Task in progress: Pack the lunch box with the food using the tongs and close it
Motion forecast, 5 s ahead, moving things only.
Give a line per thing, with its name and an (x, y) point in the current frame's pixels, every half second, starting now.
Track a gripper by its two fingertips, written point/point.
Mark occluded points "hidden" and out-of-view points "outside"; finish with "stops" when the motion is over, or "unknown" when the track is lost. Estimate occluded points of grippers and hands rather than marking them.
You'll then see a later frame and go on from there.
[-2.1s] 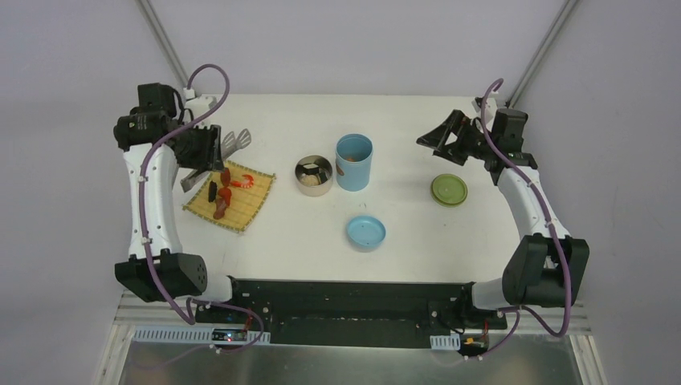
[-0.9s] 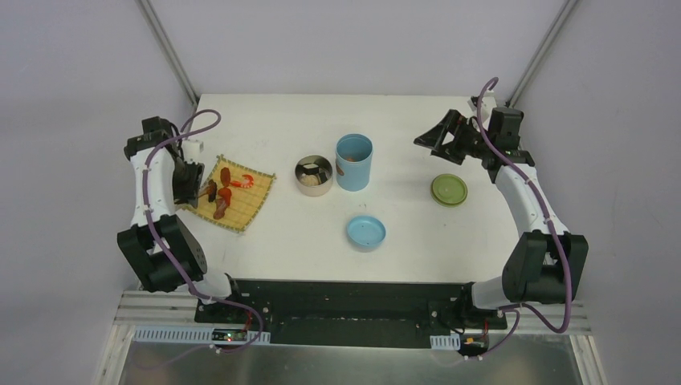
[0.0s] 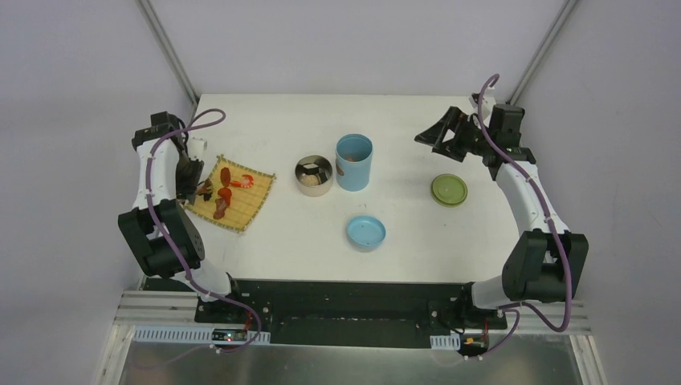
metal tongs: (188, 196) (232, 150) (289, 124) (317, 134) (320, 138) (263, 144) (207, 171) (206, 180) (212, 176) (215, 176) (218, 178)
dark spiky food piece: (208, 190) (260, 138) (325, 112) (354, 130) hidden hidden hidden hidden hidden hidden hidden
robot's left gripper: (184, 201)/(191, 202) (199, 162)/(205, 164) (284, 127)/(289, 131) (313, 142)/(318, 147) (310, 142)/(319, 151) (254, 142)/(266, 147) (198, 179)/(212, 179) (194, 188)/(208, 191) (196, 179)/(205, 187) (197, 172)/(204, 182) (198, 177)/(204, 188)

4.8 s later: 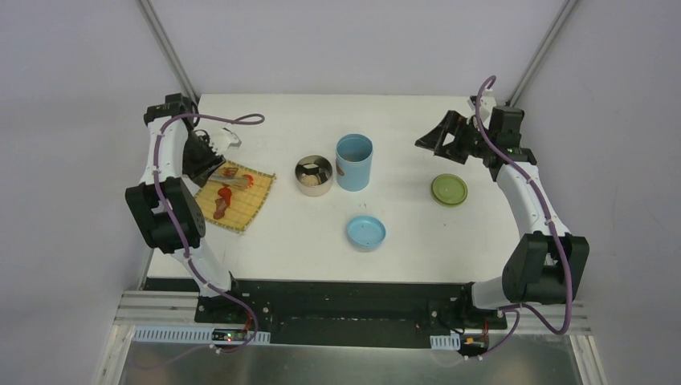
metal tongs: (217, 177) (220, 181) (219, 180) (238, 149) (283, 139) (316, 140) (296, 141) (240, 153) (205, 190) (203, 198) (207, 197)
orange shrimp: (245, 182) (246, 184) (244, 181) (272, 141) (319, 131) (351, 132) hidden hidden hidden hidden hidden
robot's left gripper: (197, 174)/(204, 184) (201, 182)/(206, 191) (202, 184)/(205, 188) (219, 162)/(223, 166) (293, 136)/(296, 141) (307, 143)/(311, 149) (304, 143)/(312, 154) (220, 158)/(234, 163) (192, 203)/(207, 204) stops
robot's right gripper: (416, 142)/(434, 151) (416, 142)/(434, 151) (416, 142)/(434, 151) (417, 141)/(434, 150) (418, 145)/(437, 152) (423, 145)/(442, 153) (423, 145)/(442, 153) (423, 154)/(445, 159) (423, 157)/(446, 161) (421, 154)/(443, 158) (421, 152)/(443, 156)

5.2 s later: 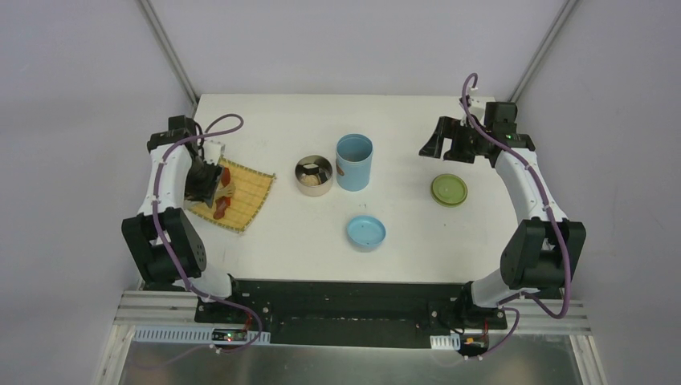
metal tongs: (209, 197) (212, 191) (229, 152) (294, 128) (324, 141) (310, 141) (237, 153) (212, 174) (214, 175) stops
bright red food piece: (225, 196) (227, 187) (250, 142) (329, 121) (354, 151) hidden hidden hidden hidden hidden hidden
robot's left gripper: (196, 201)/(210, 205) (202, 206)/(212, 208) (220, 151)/(229, 155) (295, 135)/(302, 142) (313, 143)/(322, 154) (302, 137)/(313, 149) (221, 148)/(238, 153) (196, 188)/(215, 188) (203, 186)/(219, 185) (208, 185)/(222, 185) (213, 187)/(223, 187)

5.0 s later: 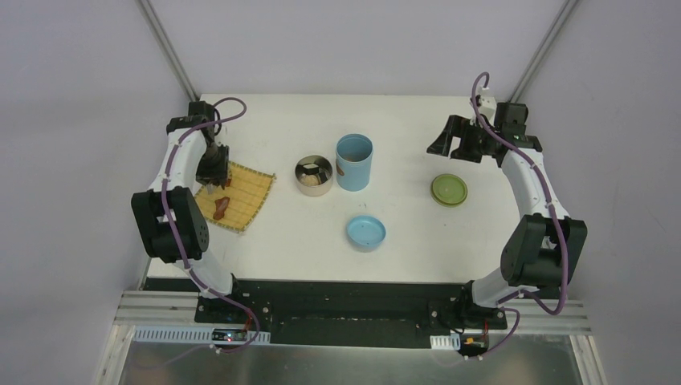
metal tongs: (217, 178) (215, 177) (267, 161) (320, 146) (310, 140) (294, 135) (233, 190) (207, 213) (206, 211) stops
reddish-brown sausage: (227, 178) (228, 177) (288, 158) (349, 140) hidden hidden hidden hidden hidden hidden hidden
robot's left gripper: (213, 187)/(223, 187) (213, 185)/(222, 186) (270, 155)/(277, 160) (315, 146)/(321, 152) (313, 145)/(323, 157) (285, 137)/(298, 147) (210, 201)/(227, 207) (193, 221)/(209, 224) (195, 218)/(209, 221) stops

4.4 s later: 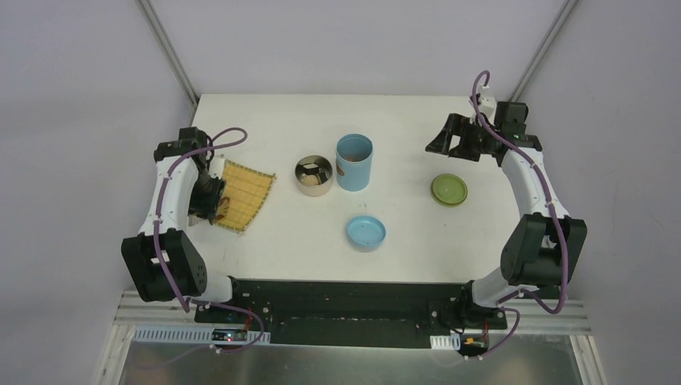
metal tongs: (208, 211) (205, 207) (203, 201) (205, 193) (204, 192) (206, 196) (207, 197) (206, 196) (207, 182) (238, 156) (292, 132)
brown chicken wing: (220, 208) (219, 205) (218, 202) (217, 203) (217, 203) (218, 204) (218, 205) (217, 204) (221, 186) (257, 156) (317, 132)
robot's left gripper: (197, 219)/(210, 222) (200, 221)/(209, 223) (195, 206)/(206, 208) (195, 199)/(209, 202) (189, 198)/(205, 200) (194, 203)/(208, 205) (196, 207)/(210, 209) (196, 204)/(207, 205) (196, 190)/(206, 190) (229, 162)/(238, 165) (285, 135)/(293, 139)

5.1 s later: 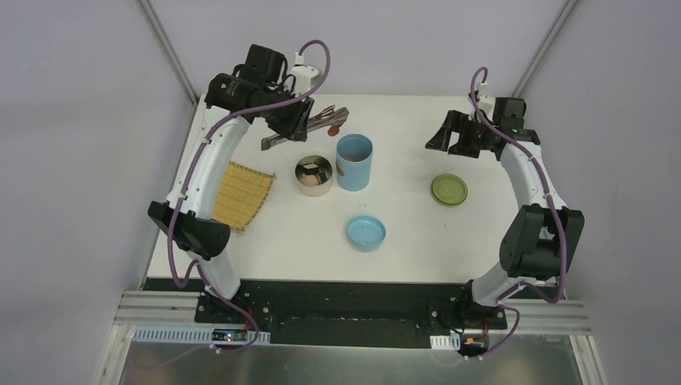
metal tongs: (308, 126) (322, 133) (322, 134) (291, 133) (215, 175) (214, 191) (219, 201) (221, 206) stops
brown chicken wing: (334, 126) (348, 135) (354, 158) hidden hidden hidden hidden hidden hidden hidden hidden
robot's left gripper: (298, 132)/(306, 137) (314, 138)/(322, 143) (314, 140)/(325, 149) (275, 132)/(287, 136) (208, 189)/(222, 190) (204, 194)/(219, 198) (204, 207)/(220, 214) (192, 193)/(220, 204) (202, 167)/(233, 179) (215, 176)/(246, 187) (221, 176)/(251, 186)
robot's right gripper: (427, 145)/(448, 150) (427, 145)/(448, 150) (427, 145)/(448, 150) (428, 143)/(449, 148) (426, 144)/(446, 148) (422, 146)/(443, 150) (421, 148)/(443, 151) (422, 149)/(443, 152) (387, 205)/(402, 191) (385, 255)/(381, 235) (377, 250)/(374, 243)

